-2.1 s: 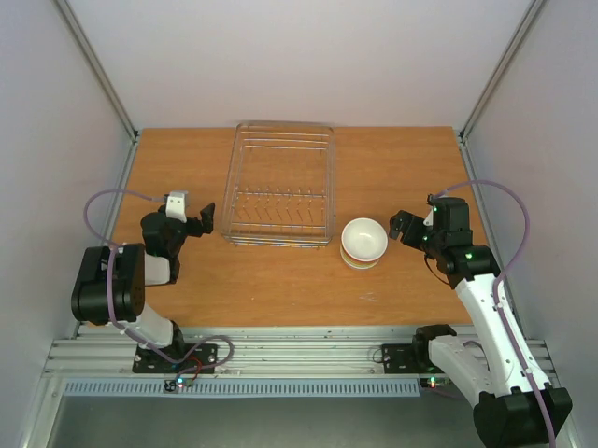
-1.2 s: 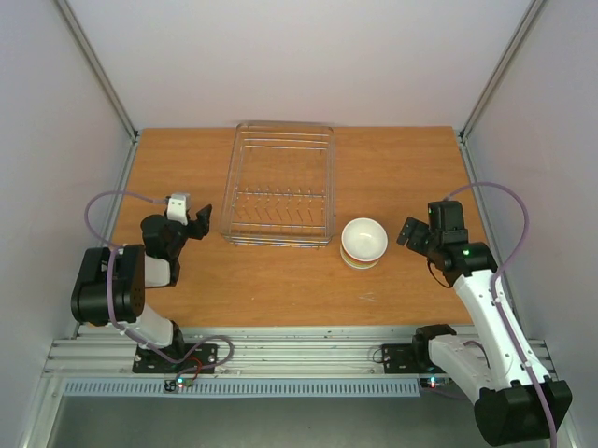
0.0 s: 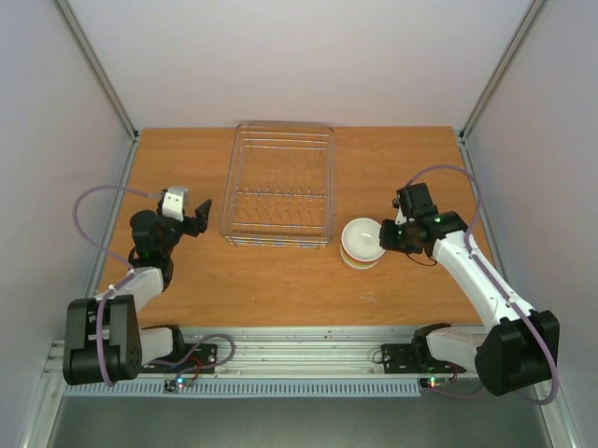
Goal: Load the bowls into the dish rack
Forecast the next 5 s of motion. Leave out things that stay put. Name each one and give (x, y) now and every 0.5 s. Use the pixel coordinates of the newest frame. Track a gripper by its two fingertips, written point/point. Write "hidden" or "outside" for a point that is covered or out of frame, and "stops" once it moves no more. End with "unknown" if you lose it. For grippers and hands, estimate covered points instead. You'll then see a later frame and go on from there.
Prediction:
orange bowl with white interior: (364, 240) (363, 239) (361, 231) (348, 215) (303, 213) (275, 212) (265, 215) (256, 221) stops
robot's left gripper: (185, 191)/(209, 199) (185, 192)/(210, 200) (193, 185)/(216, 196) (210, 170)/(229, 186) (238, 176)/(256, 193) (248, 192)/(266, 208) (257, 204)/(258, 205) (260, 214)/(262, 216) (261, 213)/(262, 215) (263, 217)/(263, 219) (261, 212)/(262, 214)
robot's right gripper: (380, 231)/(387, 232) (382, 232)/(383, 233) (384, 221)/(384, 221) (369, 201)/(370, 201) (318, 198)/(319, 198) (289, 195)/(290, 195) (276, 199)/(276, 199) (267, 209)/(292, 198) (258, 225)/(277, 216) (254, 226)/(270, 218) (255, 223)/(267, 220)

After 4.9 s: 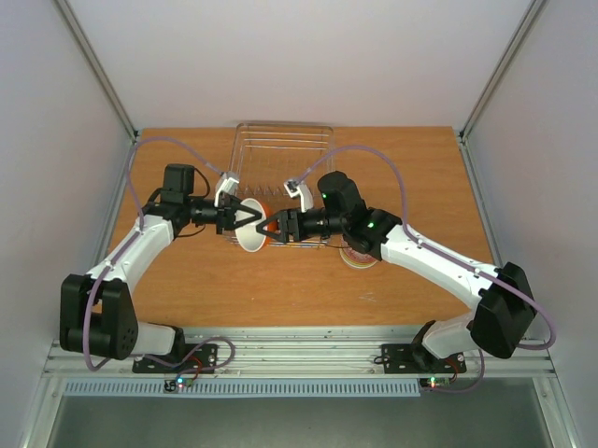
orange bowl with white interior: (254, 224) (275, 205) (308, 202) hidden hidden hidden hidden (310, 201) stops
robot's left gripper: (261, 212)/(262, 214) (243, 196)/(257, 211) (232, 193)/(250, 206) (233, 194)/(251, 207) (234, 196)/(252, 208) (235, 196)/(253, 209) (235, 196)/(253, 209) (241, 201)/(257, 214) stops
robot's right gripper: (255, 223)/(267, 220) (266, 202)/(286, 196) (290, 197)/(313, 190) (295, 193)/(318, 185) (296, 198)/(318, 190) (295, 197)/(317, 188) (287, 189)/(322, 178) (350, 201)/(376, 201) (370, 226)/(387, 228) (374, 231)/(384, 233) (378, 231)/(379, 231)

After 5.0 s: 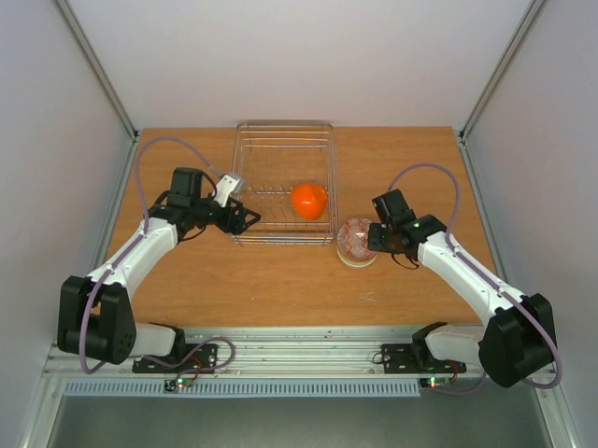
blue zigzag bowl with red patterned interior: (359, 240) (363, 222) (318, 214) (295, 217) (283, 223) (270, 228) (262, 228) (259, 227) (260, 226) (267, 218) (285, 196)
robot's left gripper: (244, 203)/(260, 216) (247, 204)/(263, 218) (256, 199)/(271, 215) (256, 200)/(271, 215) (260, 206)/(261, 207) (266, 215)/(267, 216) (261, 212)/(262, 213) (264, 214)/(264, 215) (262, 213)/(263, 214) (247, 198)/(261, 214) (234, 191)/(253, 206)
robot's right gripper: (378, 231)/(379, 231) (385, 213)/(386, 214) (336, 200)/(337, 199) (298, 199)/(299, 198) (280, 200)/(281, 200) (275, 208)/(302, 199) (268, 219)/(285, 216) (261, 218)/(273, 217) (262, 219)/(270, 220) (266, 208)/(281, 207) (270, 191)/(293, 185)

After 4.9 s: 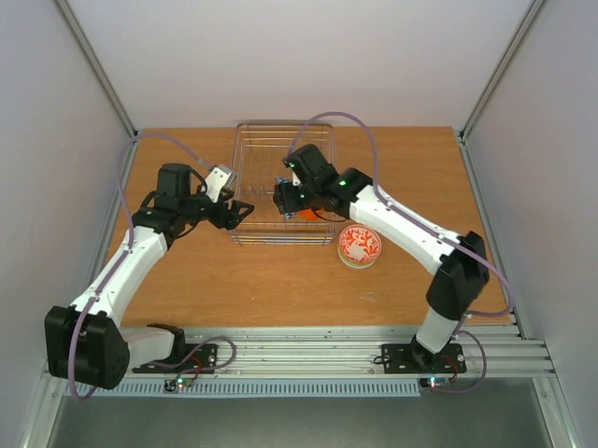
orange bowl with white interior: (308, 201) hidden hidden (308, 201) (307, 203) (304, 212) hidden (304, 212) stops
blue zigzag bowl with red patterned interior: (288, 197) (272, 193) hidden hidden hidden hidden hidden (267, 210) stops
red and white floral bowl: (360, 244) (360, 244) (360, 244) (360, 244) (360, 244) (360, 244) (360, 244) (360, 244) (360, 244) (360, 244) (346, 233)
wire dish rack: (284, 182) (284, 182) (284, 182) (284, 182) (281, 186) (278, 193) stops
robot's left gripper: (234, 191)/(253, 206) (234, 191)/(253, 207) (233, 195)/(252, 210) (229, 201)/(249, 215) (202, 183)/(228, 192) (196, 181)/(223, 190) (196, 181)/(223, 190) (206, 182)/(231, 192) (212, 184)/(236, 195) stops
robot's right gripper: (271, 190)/(294, 186) (263, 188)/(286, 180) (260, 185)/(281, 176) (258, 186)/(279, 177) (257, 196)/(278, 186) (252, 210)/(281, 196) (242, 211)/(273, 194) (332, 199)/(358, 199) (373, 235)/(384, 237) (374, 242)/(381, 244) (376, 239)/(377, 240)

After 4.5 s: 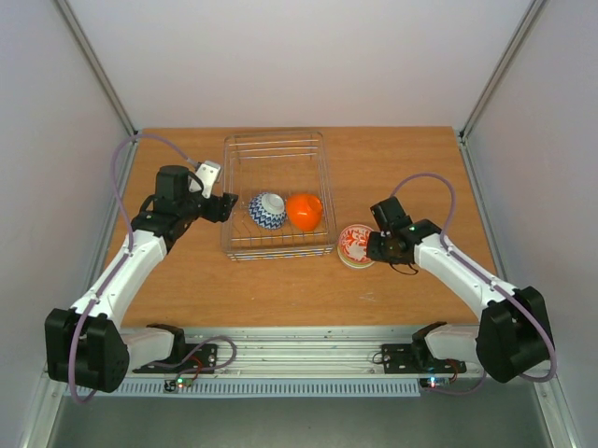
red and white floral bowl: (360, 244) (346, 233) (332, 222) (310, 214) (272, 212) (258, 216) (249, 216) (249, 219) (248, 216) (261, 184) (292, 161)
robot's left gripper: (213, 184)/(237, 195) (213, 185)/(237, 196) (230, 190)/(250, 203) (243, 193)/(260, 208) (243, 194)/(260, 208) (249, 201)/(250, 202) (246, 204)/(246, 205) (249, 206)/(250, 207) (248, 204)/(248, 205) (227, 189)/(241, 199) (220, 186)/(236, 196)
robot's right gripper: (373, 243)/(380, 244) (377, 240)/(378, 240) (387, 213)/(388, 213) (323, 201)/(324, 201) (283, 196)/(284, 196) (267, 196)/(274, 194) (262, 203)/(291, 194) (248, 210)/(269, 205) (245, 213)/(258, 212) (250, 178)/(272, 175) (278, 153)/(301, 147)

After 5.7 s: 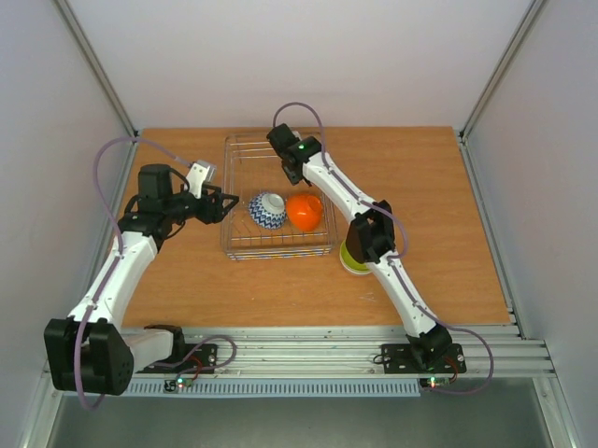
orange bowl with white interior: (304, 212) (317, 214) (321, 216) stops
blue zigzag bowl with red patterned interior: (267, 210) (280, 209) stops
lime green bowl: (361, 252) (363, 252) (366, 253) (366, 253) (366, 253) (366, 253) (366, 253) (366, 253) (366, 254) (366, 257) (372, 258)
plain white bowl: (361, 256) (363, 256) (365, 257) (365, 257) (365, 257) (365, 257) (365, 257) (365, 257) (365, 258) (365, 261) (373, 264)
wire dish rack: (278, 194) (292, 194) (297, 195) stops
robot's right gripper: (298, 164)/(317, 155) (315, 177)/(334, 168) (315, 162)/(334, 153) (319, 169)/(336, 160) (305, 172)/(332, 159) (295, 163)/(326, 151) (337, 187)/(353, 185) (373, 241)/(386, 242) (377, 255)/(388, 257) (381, 252)/(383, 252) (397, 238)/(398, 238)

